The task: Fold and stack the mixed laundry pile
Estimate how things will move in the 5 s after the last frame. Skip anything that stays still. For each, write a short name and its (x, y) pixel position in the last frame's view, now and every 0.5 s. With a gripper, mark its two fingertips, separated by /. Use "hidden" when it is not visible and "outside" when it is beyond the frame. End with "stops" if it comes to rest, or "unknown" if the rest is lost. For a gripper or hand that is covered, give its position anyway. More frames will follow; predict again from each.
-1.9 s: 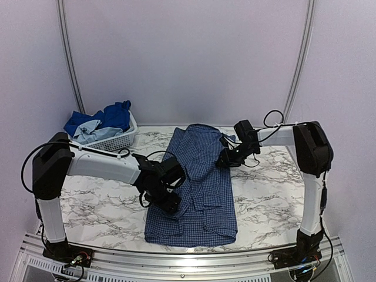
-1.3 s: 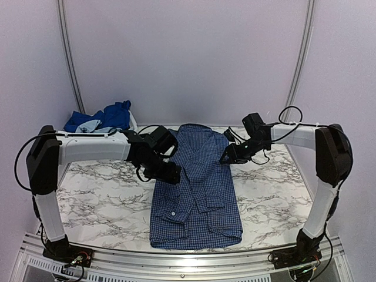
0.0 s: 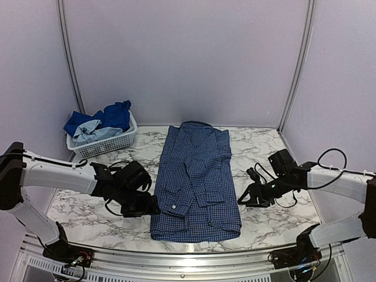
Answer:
blue checked button-up shirt: (196, 186) (196, 186) (196, 188) (196, 180) (196, 171) (196, 164) (197, 163) (197, 163) (197, 165) stops
robot's left gripper: (142, 214)/(160, 212) (145, 226)/(157, 222) (160, 234)/(161, 234) (165, 232)/(165, 232) (171, 181)/(171, 181) (172, 159)/(172, 159) (158, 158)/(173, 148) (169, 162)/(187, 155) (178, 187)/(193, 178) (165, 195)/(181, 187) (176, 156)/(191, 148)
robot's right gripper: (238, 202)/(246, 204) (235, 218)/(242, 222) (232, 227)/(232, 227) (233, 226)/(233, 226) (230, 179)/(230, 179) (227, 160)/(227, 160) (229, 147)/(235, 153) (224, 157)/(229, 161) (211, 183)/(214, 186) (222, 180)/(228, 185) (232, 147)/(237, 157)

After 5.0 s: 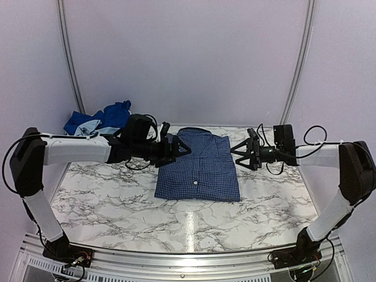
blue checked button-up shirt: (197, 167) (198, 167) (198, 168) (198, 169) (199, 172) (201, 177) stops
robot's left gripper: (176, 160)/(191, 152) (179, 184)/(193, 175) (176, 176)/(190, 167) (173, 166)/(187, 157) (166, 183)/(182, 176) (177, 204)/(193, 200) (170, 201)/(185, 200) (165, 181)/(182, 180) (176, 180)/(192, 195) (193, 204)/(195, 216) (196, 212)/(196, 215)
robot's right gripper: (231, 150)/(236, 161) (212, 175)/(216, 187) (215, 171)/(220, 181) (208, 160)/(213, 170) (211, 170)/(218, 179) (214, 190)/(219, 199) (214, 189)/(219, 198) (188, 191)/(193, 201) (191, 176)/(195, 186) (203, 162)/(208, 172) (202, 163)/(206, 170)

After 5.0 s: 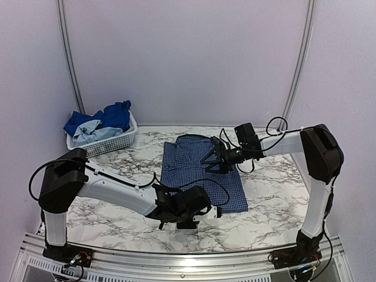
blue checked button-up shirt: (201, 177) (200, 184) (199, 197) (199, 210) (199, 209) (197, 204) (197, 201) (198, 198) stops
robot's left gripper: (196, 212)/(196, 217) (194, 217)/(194, 217) (191, 214)/(191, 214) (192, 201)/(192, 201) (193, 189)/(193, 189) (193, 179)/(193, 179) (194, 174)/(194, 174) (190, 172)/(194, 177) (160, 163)/(171, 166) (154, 178)/(165, 177) (158, 179)/(166, 178)
robot's right gripper: (202, 162)/(206, 170) (197, 168)/(198, 169) (195, 209)/(196, 209) (190, 202)/(193, 202) (198, 168)/(203, 169) (198, 178)/(202, 179) (198, 179)/(201, 180) (207, 159)/(214, 161) (230, 177)/(238, 181) (231, 182)/(242, 185) (234, 183)/(242, 185)

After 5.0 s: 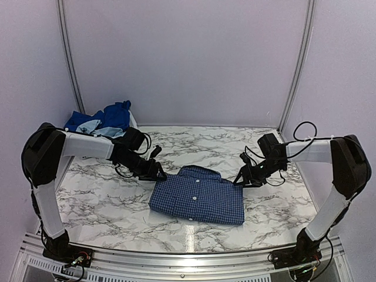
blue checked button-up shirt: (198, 198) (198, 198) (198, 195) (200, 187) (197, 200) (195, 214) (195, 217) (195, 218) (195, 218) (195, 219) (196, 210)
robot's left gripper: (158, 179)/(166, 178) (162, 178)/(163, 178) (162, 171)/(162, 171) (169, 159)/(169, 159) (163, 182)/(163, 182) (148, 193)/(157, 194) (181, 179)/(186, 188) (190, 198)/(192, 206) (192, 201)/(192, 203) (192, 198)/(192, 198) (195, 184)/(195, 184)
robot's right gripper: (234, 184)/(242, 186) (238, 186)/(238, 186) (241, 178)/(241, 178) (240, 174)/(240, 174) (233, 177)/(233, 177) (232, 199)/(238, 200) (211, 166)/(214, 168) (194, 176)/(196, 177) (194, 189)/(195, 190) (195, 192)/(196, 192) (196, 194)/(196, 194)

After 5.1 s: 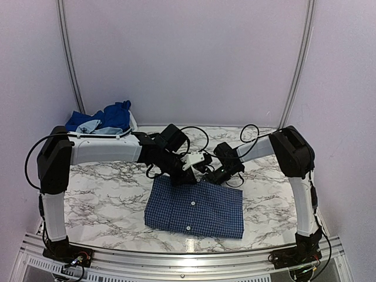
blue checked button-up shirt: (196, 207) (194, 206) (195, 205) (196, 204) (197, 204) (198, 204) (198, 203) (197, 201) (197, 195) (196, 189) (196, 189)
robot's left gripper: (195, 182)/(195, 182) (194, 182)/(194, 182) (194, 187)/(194, 187) (195, 189)/(195, 189) (195, 189)/(195, 189) (190, 177)/(194, 182) (161, 176)/(170, 179) (163, 177)/(163, 177) (163, 177)/(163, 177) (153, 165)/(169, 166) (138, 110)/(155, 108)
robot's right gripper: (196, 194)/(196, 194) (195, 190)/(197, 191) (220, 162)/(227, 166) (232, 187)/(238, 189) (236, 177)/(236, 177) (235, 187)/(235, 187) (235, 186)/(235, 186) (236, 187)/(236, 187) (236, 173)/(236, 173) (229, 163)/(238, 164) (243, 109)/(258, 114)

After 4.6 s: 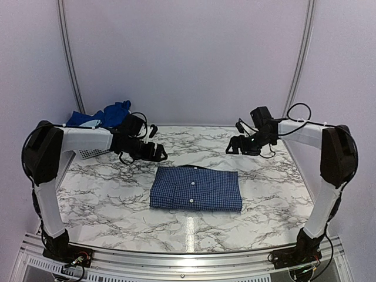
robot's left gripper: (151, 156)/(167, 158) (146, 121)/(162, 119) (184, 192)/(198, 184) (174, 204)/(184, 192) (174, 169)/(185, 160) (171, 173)/(182, 164) (175, 153)/(192, 161) (224, 193)/(228, 208) (233, 213)/(234, 215) (235, 205)/(235, 205) (235, 202)/(235, 202)
robot's right gripper: (227, 152)/(242, 153) (238, 117)/(250, 125) (205, 177)/(211, 190) (209, 192)/(213, 206) (219, 159)/(222, 171) (215, 165)/(219, 177) (230, 145)/(234, 155) (249, 174)/(255, 187) (250, 186)/(256, 200) (246, 189)/(252, 206) (230, 183)/(234, 199)

